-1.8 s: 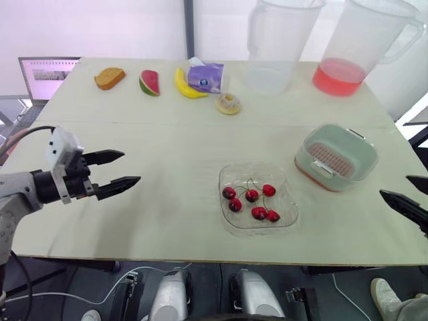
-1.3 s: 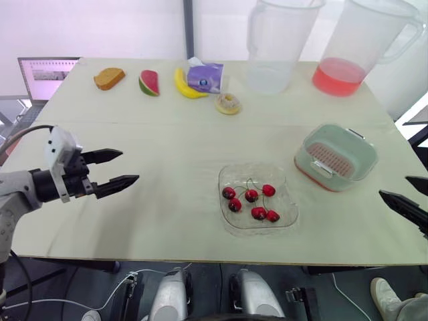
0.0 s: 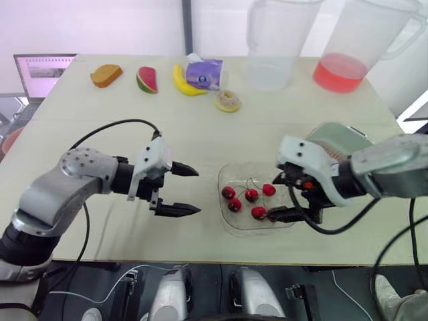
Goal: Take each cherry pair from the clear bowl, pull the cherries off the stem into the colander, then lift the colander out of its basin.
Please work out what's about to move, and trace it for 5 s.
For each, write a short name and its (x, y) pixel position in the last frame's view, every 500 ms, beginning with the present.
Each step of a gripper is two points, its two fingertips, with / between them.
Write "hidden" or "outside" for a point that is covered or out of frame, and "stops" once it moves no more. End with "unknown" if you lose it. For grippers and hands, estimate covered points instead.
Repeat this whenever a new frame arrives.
red cherry: (273, 216) (273, 216) (273, 216) (272, 215) (272, 214) (272, 209) (270, 192) (268, 185) (265, 170) stops
red cherry: (259, 213) (259, 213) (259, 213) (259, 213) (259, 214) (260, 210) (259, 191) (259, 176) (251, 175) stops
forked green cherry stem: (265, 203) (265, 203) (265, 203) (265, 203) hidden hidden (259, 179) (261, 165) (252, 163) stops
left gripper: (199, 175)/(201, 210) (202, 176)/(205, 211) (205, 177)/(208, 211) (207, 177)/(211, 212) (209, 178)/(212, 214) (209, 178)/(213, 214) (210, 171)/(214, 205) (221, 148)/(230, 178) (244, 150)/(255, 171) (254, 157)/(256, 162) (254, 159)/(256, 162)
right gripper: (272, 182)/(265, 214) (266, 186)/(265, 213) (262, 189)/(265, 213) (263, 195)/(266, 217) (268, 204)/(271, 221) (271, 204)/(272, 213) (270, 188)/(272, 197) (269, 181)/(270, 189) (264, 165)/(265, 173) stops

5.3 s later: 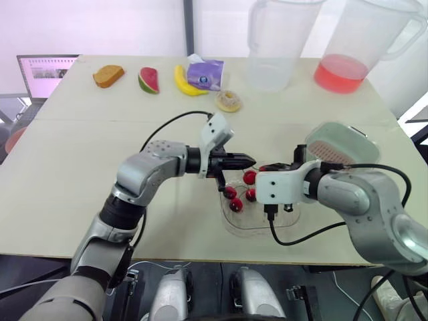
red cherry: (264, 171) (261, 167) (253, 164) (244, 162) (251, 160) (248, 160) (264, 173) (364, 138) (345, 170) hidden hidden
red cherry: (250, 178) (248, 175) (239, 170) (228, 166) (233, 165) (232, 165) (229, 159) (229, 159) (229, 159) (229, 158) (234, 157)
forked green cherry stem: (251, 166) (248, 163) (239, 160) (230, 157) (235, 155) (235, 155) (233, 149) (233, 148) (232, 147) (233, 146) (237, 145)
left gripper: (255, 160)/(256, 162) (251, 158)/(252, 160) (243, 155)/(244, 157) (233, 152)/(234, 155) (239, 150)/(239, 153) (239, 150)/(239, 152) (235, 144)/(235, 147) (234, 142)/(235, 145) (233, 142)/(234, 144) (234, 141)/(235, 144) (239, 140)/(239, 143)
right gripper: (264, 167)/(265, 175) (262, 159)/(262, 178) (257, 150)/(253, 175) (251, 146)/(242, 168) (247, 151)/(237, 173) (247, 156)/(241, 165) (264, 168)/(257, 177) (362, 136)/(356, 142) (346, 156)/(340, 159) (297, 134)/(276, 156) (239, 144)/(224, 166)

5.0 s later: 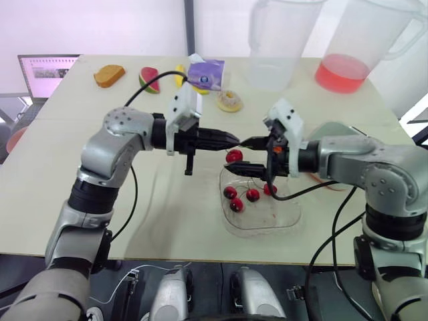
red cherry: (234, 157) (236, 157) (239, 157) (241, 157) (242, 156) (247, 169) (293, 159) (348, 138) (339, 156) (340, 153) hidden
forked green cherry stem: (237, 145) (237, 145) (238, 146) (238, 146) (239, 146) (239, 147) (238, 148) (236, 148) (236, 148) (224, 149) (178, 154)
left gripper: (239, 140)/(239, 143) (239, 140)/(239, 143) (239, 140)/(239, 143) (239, 140)/(240, 142) (239, 140)/(240, 142) (239, 140)/(240, 143) (238, 141)/(239, 143) (237, 141)/(237, 144) (236, 141)/(237, 144) (224, 142)/(224, 147) (177, 149)/(176, 162)
right gripper: (239, 144)/(224, 166) (243, 149)/(228, 169) (248, 153)/(233, 173) (250, 153)/(234, 173) (245, 149)/(231, 165) (249, 167)/(237, 177) (294, 158)/(282, 165) (348, 138)/(337, 143) (339, 145)/(327, 151) (328, 118)/(302, 134) (297, 137)/(280, 163)

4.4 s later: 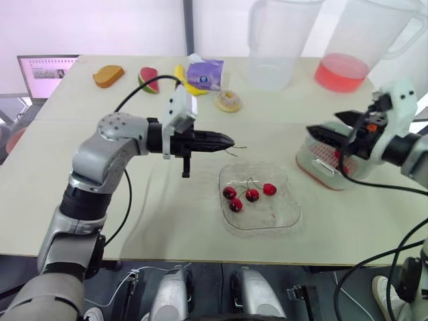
red cherry: (269, 190) (269, 190) (269, 190) (269, 190) (269, 190) (269, 190) (269, 190) (271, 189) (270, 191) (267, 182) (263, 170)
red cherry: (252, 195) (252, 195) (252, 195) (252, 195) (252, 195) (252, 195) (252, 195) (253, 192) (252, 189) (246, 178) (241, 168)
forked green cherry stem: (233, 148) (187, 153) (140, 159) hidden hidden hidden hidden hidden hidden hidden hidden
forked green cherry stem: (253, 183) (253, 183) (253, 183) (253, 183) (253, 183) (253, 183) (253, 183) (254, 181) hidden (252, 160) (250, 157)
dark red cherry pair with stem: (233, 198) (233, 198) (233, 198) (233, 198) (233, 198) (233, 198) (233, 198) (234, 192) (235, 187) (236, 184) (236, 183)
clear square bowl: (259, 199) (259, 199) (259, 199) (259, 199) (259, 199) (259, 199) (259, 199) (259, 194) (256, 190) stops
left gripper: (233, 141)/(234, 144) (186, 148)/(185, 159) (139, 154)/(137, 174) (143, 149)/(144, 173) (159, 140)/(166, 168) (185, 154)/(189, 188) (198, 159)/(201, 196) (204, 158)/(206, 196) (205, 159)/(208, 197) (203, 157)/(207, 194) (211, 150)/(218, 181)
right gripper: (334, 114)/(307, 128) (303, 133)/(284, 157) (272, 151)/(262, 186) (271, 155)/(261, 190) (278, 155)/(266, 188) (273, 167)/(265, 200) (263, 171)/(260, 201) (264, 179)/(265, 207) (267, 184)/(268, 200) (266, 176)/(266, 186) (263, 165)/(263, 175)

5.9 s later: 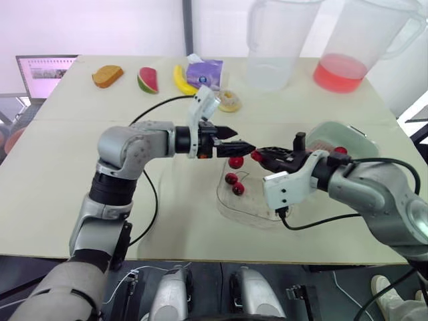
red cherry: (257, 156) (257, 156) (256, 156) (257, 158) (245, 158) (243, 159) (244, 158) (253, 164) (308, 150) (336, 148) (327, 157)
red cherry: (235, 161) (235, 162) (235, 163) (235, 161) (224, 154) (223, 153) (224, 153) (224, 153) (224, 154) (224, 153) (223, 151)
forked green cherry stem: (243, 146) (242, 147) (240, 149) (241, 147) (232, 144) stops
left gripper: (237, 133)/(255, 148) (241, 136)/(252, 145) (245, 139)/(249, 142) (248, 138)/(249, 140) (240, 137)/(240, 140) (239, 138)/(239, 141) (240, 138)/(240, 141) (240, 138)/(241, 140) (240, 138)/(241, 141) (240, 136)/(240, 139) (239, 135)/(240, 138)
right gripper: (256, 150)/(259, 162) (255, 150)/(259, 163) (254, 151)/(258, 163) (253, 143)/(254, 170) (256, 141)/(247, 170) (250, 147)/(239, 171) (247, 153)/(238, 168) (256, 161)/(249, 171) (311, 148)/(302, 155) (337, 147)/(329, 151) (337, 131)/(328, 136)

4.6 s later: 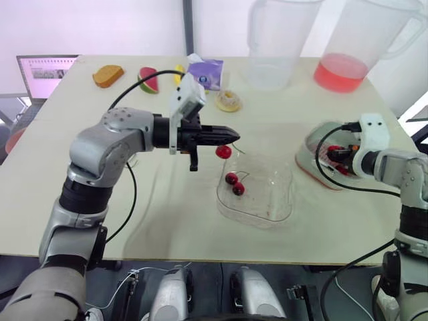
red cherry: (334, 152) (325, 158) hidden hidden hidden hidden hidden hidden (325, 158) (325, 158) hidden
red cherry: (223, 152) (223, 151) (224, 152) (230, 153) (229, 152) (239, 170) (283, 166) (326, 162) (352, 160) hidden hidden
forked green cherry stem: (234, 144) (233, 144) (235, 144) (241, 144) (237, 141) (239, 142) (238, 143) (237, 144) (235, 145) (230, 144) (209, 143)
left gripper: (239, 136)/(240, 138) (239, 135)/(239, 138) (240, 135)/(241, 138) (246, 134)/(247, 137) (245, 131)/(246, 134) (245, 132)/(245, 134) (243, 133)/(244, 135) (242, 134)/(243, 136) (240, 135)/(241, 137) (235, 134)/(236, 136) (211, 132)/(212, 134)
right gripper: (336, 150)/(327, 154) (338, 126)/(328, 131) (255, 159)/(243, 183) (233, 139)/(214, 161) (228, 146)/(219, 156) (239, 164)/(230, 173) (279, 159)/(269, 166) (318, 155)/(308, 159) (324, 149)/(313, 159) (282, 142)/(268, 171) (271, 158)/(259, 189)

